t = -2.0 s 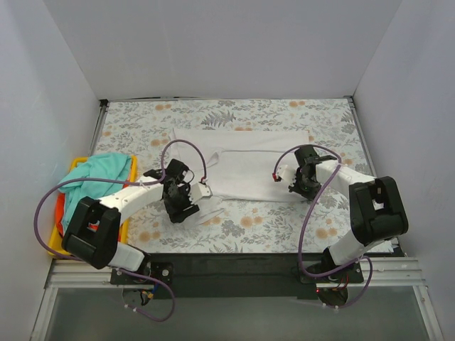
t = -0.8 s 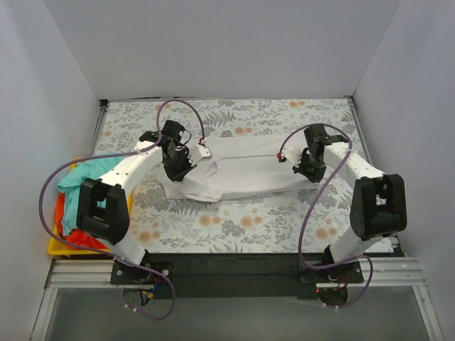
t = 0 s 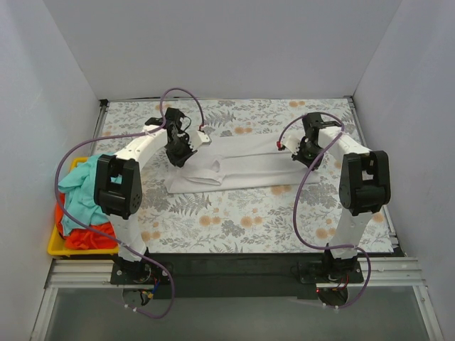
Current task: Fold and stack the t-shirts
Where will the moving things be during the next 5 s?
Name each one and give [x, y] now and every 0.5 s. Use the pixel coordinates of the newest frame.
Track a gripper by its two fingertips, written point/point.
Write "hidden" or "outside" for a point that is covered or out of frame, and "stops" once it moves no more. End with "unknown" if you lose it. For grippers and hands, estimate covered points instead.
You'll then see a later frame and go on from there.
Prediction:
robot's left gripper: [182, 166]/[182, 167] [180, 164]/[180, 165] [180, 165]/[180, 166] [179, 165]/[179, 166] [177, 160]/[183, 168] [205, 167]/[212, 174] [218, 180]/[224, 186] [213, 171]/[220, 176] [214, 169]/[221, 176] [179, 166]/[186, 165] [181, 172]/[187, 171]
robot's right gripper: [312, 170]/[312, 170] [310, 163]/[310, 163] [309, 161]/[309, 161] [308, 158]/[308, 158] [303, 164]/[309, 154] [300, 153]/[302, 151] [296, 170]/[297, 169] [297, 173]/[298, 172] [296, 174]/[297, 173] [253, 158]/[255, 156] [221, 166]/[224, 165]

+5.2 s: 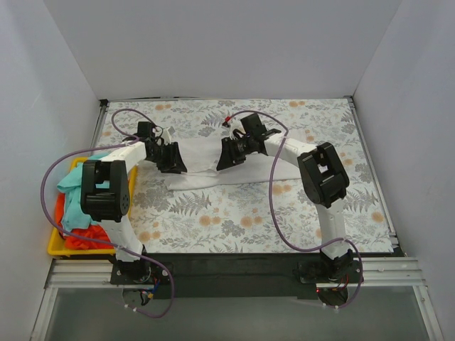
white t-shirt: [240, 160] [240, 160] [240, 160] [240, 160] [240, 160] [240, 160] [240, 160] [240, 158] [240, 156] [243, 163] [245, 175]
robot's left gripper: [181, 172]/[187, 170] [179, 175]/[187, 172] [180, 174]/[185, 173] [185, 170]/[186, 170] [192, 151]/[193, 150] [192, 147]/[194, 145] [199, 146]/[202, 146] [213, 158]/[215, 158] [207, 150]/[213, 151] [193, 167]/[199, 168] [200, 153]/[204, 154]
robot's right gripper: [216, 169]/[220, 168] [214, 177]/[219, 176] [214, 176]/[219, 176] [219, 173]/[220, 173] [229, 183]/[229, 183] [230, 183]/[230, 183] [243, 149]/[244, 149] [268, 139]/[268, 139] [274, 139]/[275, 138] [281, 157]/[281, 157] [273, 204]/[273, 204]

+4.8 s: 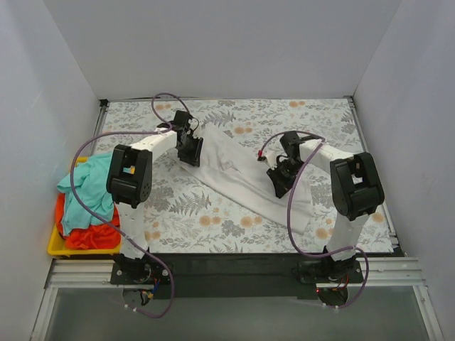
white t-shirt: [249, 178] [240, 171] [239, 172] [235, 176] [235, 178] [236, 176] [237, 159] [236, 154] stops
robot's left gripper: [195, 165]/[200, 165] [210, 127]/[215, 128] [210, 134]/[215, 135] [209, 149]/[215, 149] [209, 153]/[215, 153] [209, 156]/[214, 157] [212, 141]/[216, 141] [209, 132]/[217, 132] [195, 101]/[211, 114] [206, 205]/[208, 221] [212, 202]/[213, 216]
robot's right gripper: [277, 198]/[277, 198] [266, 186]/[267, 185] [264, 202]/[265, 202] [251, 223]/[251, 223] [250, 154]/[250, 153] [253, 155]/[253, 155] [256, 140]/[256, 140] [254, 136]/[259, 132] [261, 104]/[277, 80] [262, 211]/[262, 191] [262, 215]/[259, 204]

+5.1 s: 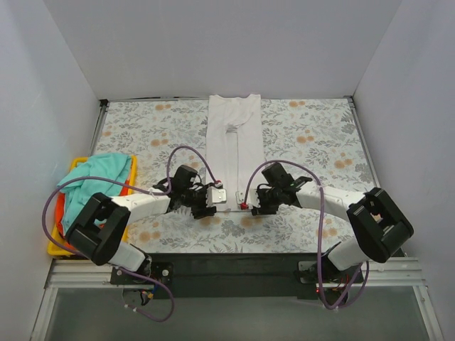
white t-shirt: [235, 153] [233, 162] [232, 169] [232, 160] [232, 157] [232, 156] [232, 156] [232, 156] [232, 156] [231, 156] [232, 160]
robot's left gripper: [214, 202]/[214, 215] [214, 208]/[214, 210] [213, 217]/[213, 218] [212, 172]/[212, 174] [211, 159]/[211, 161] [210, 156]/[210, 159] [198, 147]/[202, 156] [211, 186]/[213, 196] [210, 189]/[211, 199] [211, 192]/[211, 194] [211, 182]/[212, 184]
robot's right gripper: [259, 212]/[257, 202] [257, 203]/[257, 203] [259, 213]/[259, 213] [253, 170]/[253, 170] [251, 157]/[251, 157] [249, 155]/[249, 154] [259, 155]/[259, 144] [257, 198]/[256, 192] [255, 194]/[255, 188] [256, 193]/[256, 189] [254, 177]/[254, 177]

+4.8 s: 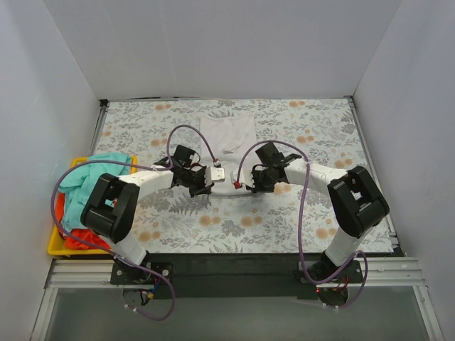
white t-shirt: [230, 156] [234, 166] [235, 182] [234, 189] [236, 183] [237, 178] [237, 178] [236, 178] [235, 179] [228, 171] [192, 138]
robot's left gripper: [211, 191]/[211, 193] [209, 175]/[209, 177] [208, 173]/[208, 175] [215, 161]/[215, 163] [212, 160]/[213, 161] [206, 137]/[215, 147] [230, 180]/[238, 177] [217, 198]/[226, 186] [215, 163]/[235, 165] [220, 174]/[241, 182] [176, 138]/[195, 142]
robot's right gripper: [256, 189]/[256, 189] [255, 171]/[255, 171] [257, 176]/[257, 176] [264, 169]/[264, 169] [260, 164]/[260, 164] [258, 145]/[263, 128] [243, 177]/[251, 172] [248, 189]/[257, 195] [256, 164]/[268, 159] [278, 165]/[294, 162] [285, 162]/[302, 161]

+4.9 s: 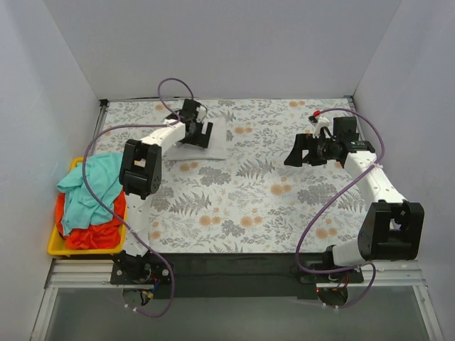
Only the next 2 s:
white t-shirt: [197, 139] [159, 131] [139, 125] stops
robot's left gripper: [184, 143]/[204, 147] [132, 130]/[151, 135] [124, 130]/[143, 135] [115, 119]/[137, 122] [190, 100]/[214, 109]

